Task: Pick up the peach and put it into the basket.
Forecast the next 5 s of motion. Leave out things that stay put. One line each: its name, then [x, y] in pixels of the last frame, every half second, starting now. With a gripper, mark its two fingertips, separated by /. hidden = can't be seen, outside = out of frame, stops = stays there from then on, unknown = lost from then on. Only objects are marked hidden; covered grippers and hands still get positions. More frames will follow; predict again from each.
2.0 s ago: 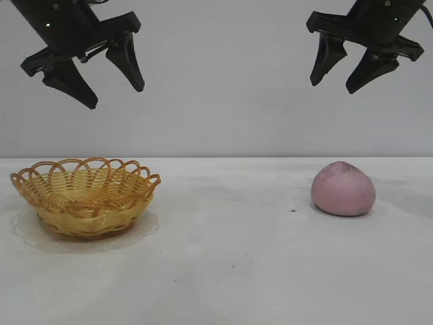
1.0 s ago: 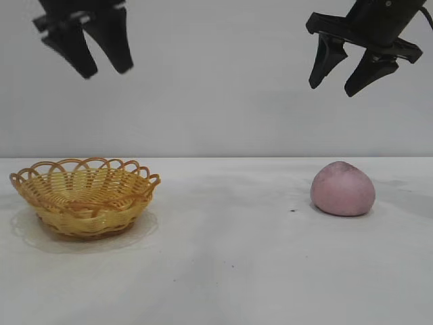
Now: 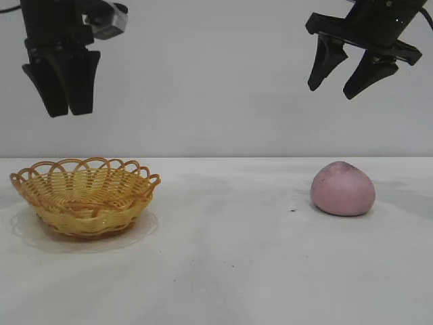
yellow wicker basket: [86, 197] [86, 197] [86, 197] [86, 197] [86, 197] [107, 183] [186, 141] [221, 168] [227, 186] [226, 190] [226, 190]
left gripper: [59, 115]/[83, 113] [60, 136]/[83, 134] [47, 156]/[68, 154] [49, 168]/[67, 167] [64, 178]/[72, 182] [78, 160]/[83, 161] [122, 136]/[134, 129] [145, 171]/[156, 163] [145, 191]/[166, 175] [113, 196]/[175, 161] [1, 129]/[45, 134]

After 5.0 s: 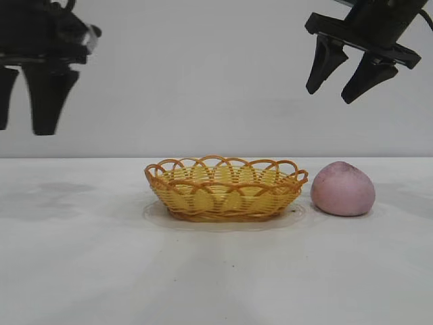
right gripper: [310, 93]/[346, 103] [309, 94]/[346, 104] [312, 96]/[349, 106] [314, 99]/[350, 107] [321, 97]/[355, 105] [339, 90]/[368, 96] [354, 84]/[379, 88] [345, 90]/[370, 96] [338, 131]/[361, 135] [334, 159]/[357, 161] [346, 181]/[363, 178]

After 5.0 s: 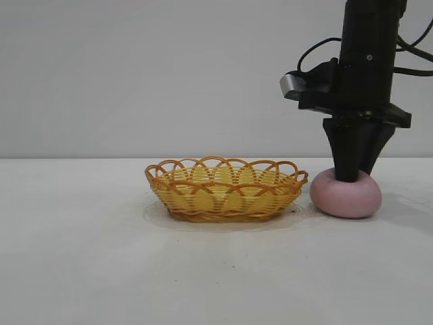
pink peach: [346, 193] [339, 166] [295, 113] [243, 149] [233, 166] [226, 181] stops
right gripper: [346, 181]/[363, 178] [341, 151]/[353, 147] [297, 98]/[309, 94] [244, 133]/[257, 128] [234, 123]/[250, 121] [229, 109]/[249, 109] [313, 81]/[334, 82] [409, 77]/[432, 79] outside outside outside

